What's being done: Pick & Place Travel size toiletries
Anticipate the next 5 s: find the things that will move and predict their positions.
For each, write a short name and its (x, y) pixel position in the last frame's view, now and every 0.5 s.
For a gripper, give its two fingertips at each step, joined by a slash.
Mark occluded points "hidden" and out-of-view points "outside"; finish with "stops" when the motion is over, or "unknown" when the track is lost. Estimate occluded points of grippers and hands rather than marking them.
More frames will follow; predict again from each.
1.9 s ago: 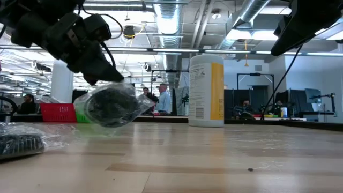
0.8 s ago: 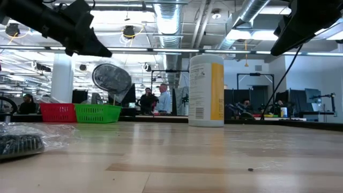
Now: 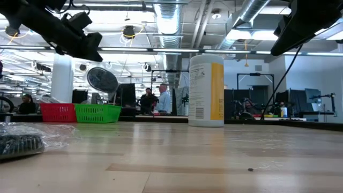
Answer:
black brush in plastic bag: (102, 79) (90, 77) (83, 85) (77, 94) (71, 100) (69, 101) (65, 105) (61, 108) stops
robot's left gripper: (102, 60)/(102, 60) (89, 60)/(89, 60) (80, 65)/(80, 65) (73, 81)/(73, 81) (75, 91)/(75, 91) (73, 88)/(73, 88) (69, 85)/(75, 88) (74, 85)/(81, 88) (98, 94)/(103, 95) (111, 93)/(113, 91) (102, 87)/(99, 82)

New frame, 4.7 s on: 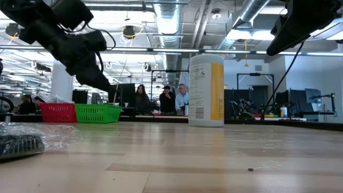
black brush in plastic bag: (28, 140) (28, 140) (28, 140) (28, 140) (28, 140) (28, 140) (28, 140) (28, 140) (28, 140) (28, 140) (52, 129)
robot's left gripper: (110, 91)/(110, 88) (98, 86)/(93, 80) (76, 103)/(67, 94) (59, 131)/(46, 121) (40, 132)/(23, 119) (38, 133)/(25, 123) (32, 137)/(20, 128) (27, 142)/(15, 135) (24, 144)/(10, 136) (12, 146)/(7, 144) (23, 135)/(23, 135)

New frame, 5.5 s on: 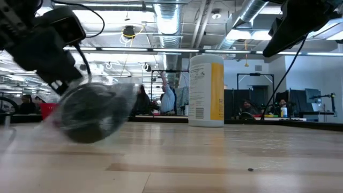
black brush in plastic bag: (93, 112) (118, 98) (131, 87) (130, 75) (122, 73) (112, 74) (99, 76) (83, 84) (79, 92) (77, 97) (74, 100)
robot's left gripper: (80, 80)/(80, 80) (104, 58)/(104, 58) (118, 64)/(118, 64) (118, 55)/(118, 55) (111, 57)/(111, 57) (102, 56)/(102, 56) (92, 61)/(92, 61) (76, 68)/(76, 68) (74, 76)/(74, 76) (71, 83)/(71, 83) (71, 85)/(71, 85)

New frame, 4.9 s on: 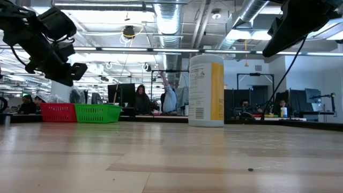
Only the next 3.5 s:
black brush in plastic bag: (76, 100) (68, 103) (62, 106) stops
robot's left gripper: (71, 85)/(71, 85) (68, 83)/(72, 84) (76, 80)/(84, 82) (102, 67)/(106, 66) (102, 61)/(105, 59) (101, 52)/(102, 49) (99, 43)/(99, 39) (95, 26)/(93, 21)
robot's right gripper: (266, 54)/(263, 57) (266, 54)/(263, 57) (262, 54)/(260, 56) (234, 42)/(234, 43) (227, 32)/(228, 33) (241, 23)/(241, 25) (255, 25)/(255, 28) (271, 32)/(270, 35)

